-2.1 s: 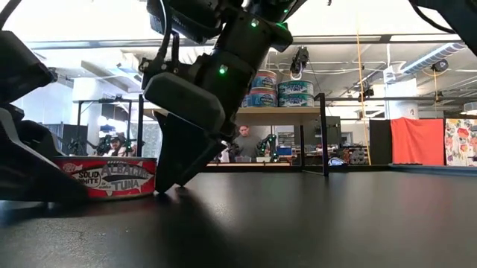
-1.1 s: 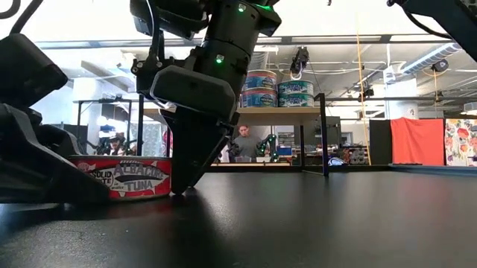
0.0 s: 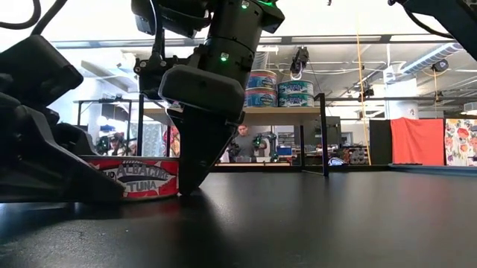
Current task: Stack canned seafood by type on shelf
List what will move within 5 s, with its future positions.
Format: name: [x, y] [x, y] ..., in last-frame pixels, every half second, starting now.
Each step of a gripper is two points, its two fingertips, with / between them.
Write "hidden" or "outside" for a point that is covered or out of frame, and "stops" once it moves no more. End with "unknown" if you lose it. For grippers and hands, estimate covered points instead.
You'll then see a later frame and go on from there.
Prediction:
red albacore tuna can: [127, 178] [130, 140] [132, 101] [135, 63] [158, 54] [173, 86] [179, 99] stops
left gripper: [123, 191]/[130, 184] [125, 148]/[128, 147] [126, 105]/[127, 111] [128, 63]/[125, 74] [151, 54]/[154, 60] [167, 88]/[174, 86] [171, 103]/[179, 99] [165, 99]/[175, 96] [158, 71]/[161, 79] [123, 36]/[129, 48] [36, 40]/[53, 19]
right gripper: [184, 195]/[195, 188] [184, 152]/[196, 148] [184, 109]/[196, 108] [184, 66]/[196, 68] [168, 16]/[184, 26] [178, 57]/[190, 62] [175, 81]/[181, 82] [172, 89]/[180, 89] [170, 77]/[177, 77] [169, 39]/[177, 38] outside

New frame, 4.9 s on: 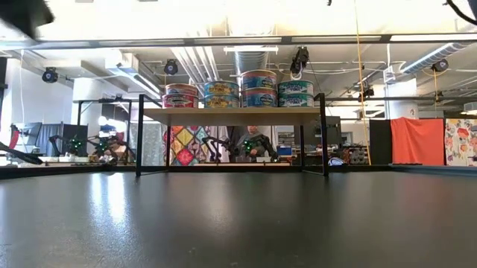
red albacore tuna can: hidden hidden hidden hidden hidden [123, 178] [123, 178] [114, 178] [100, 177] [89, 177] [90, 177]
left gripper: [36, 40]/[53, 19] outside outside outside outside [30, 112]/[47, 68] [10, 154]/[42, 131] [12, 180]/[57, 166] [32, 187]/[84, 170] [45, 192]/[101, 174] [55, 193]/[100, 177]
right gripper: outside outside outside outside outside outside [260, 91]/[267, 100] [228, 117]/[241, 121] [174, 160]/[198, 156] [140, 186]/[170, 178] [143, 186]/[172, 179]

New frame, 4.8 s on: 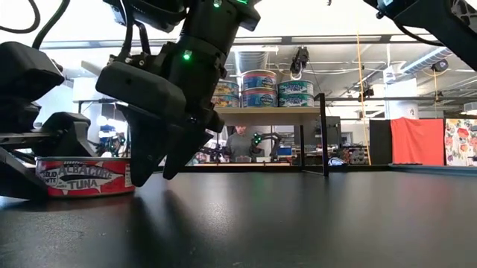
red albacore tuna can: [86, 177] [97, 177] [107, 176] [114, 170] [129, 129] [146, 71] [158, 55] [169, 61] [175, 68] [175, 76] [176, 83]
left gripper: [46, 193]/[101, 175] [69, 192]/[98, 181] [89, 189]/[107, 182] [101, 180]/[113, 175] [124, 130]/[119, 140] [140, 67]/[130, 84] [150, 54]/[148, 62] [165, 61]/[165, 65] [171, 68]/[170, 72] [172, 77]/[169, 80] [173, 86]/[168, 87]
right gripper: [138, 186]/[168, 179] [151, 186]/[178, 179] [160, 186]/[184, 180] [162, 183]/[185, 177] [184, 127]/[201, 130] [188, 53]/[205, 64] [171, 19]/[190, 29] [172, 34]/[184, 39] [175, 54]/[184, 55] [175, 63]/[183, 63] [174, 72]/[182, 71]

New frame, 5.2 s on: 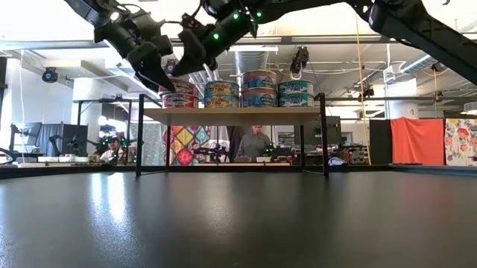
left gripper: [174, 90]/[168, 90] [173, 87]/[167, 90] [173, 85]/[166, 91] [173, 85]/[165, 92] [161, 70]/[161, 85] [153, 30]/[158, 53] [154, 40]/[167, 49] [157, 64]/[179, 53] [166, 75]/[196, 48] [182, 38]/[215, 11] [143, 33]/[173, 5]
right gripper: [174, 75]/[181, 74] [176, 75]/[184, 75] [177, 76]/[186, 77] [179, 76]/[188, 79] [178, 77]/[187, 79] [172, 77]/[180, 78] [197, 55]/[216, 66] [231, 28]/[264, 50] [277, 6]/[313, 30] [349, 6]/[356, 2] outside

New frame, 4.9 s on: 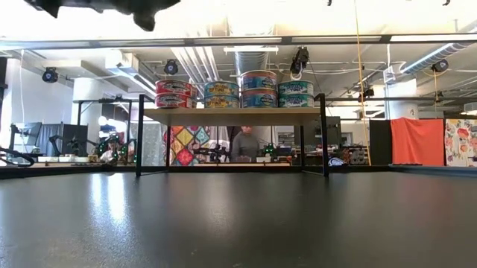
left gripper: [148, 30]/[180, 0] [120, 46]/[148, 23] [112, 65]/[135, 42] [103, 81]/[120, 60] [95, 89]/[107, 69] [94, 87]/[108, 59] [93, 94]/[110, 60] stops
right gripper: outside [376, 0]/[389, 10] [374, 5]/[385, 31] [378, 33]/[390, 46] [383, 59]/[400, 57] [376, 50]/[398, 74] [372, 60]/[399, 93] [371, 63]/[399, 100] stops

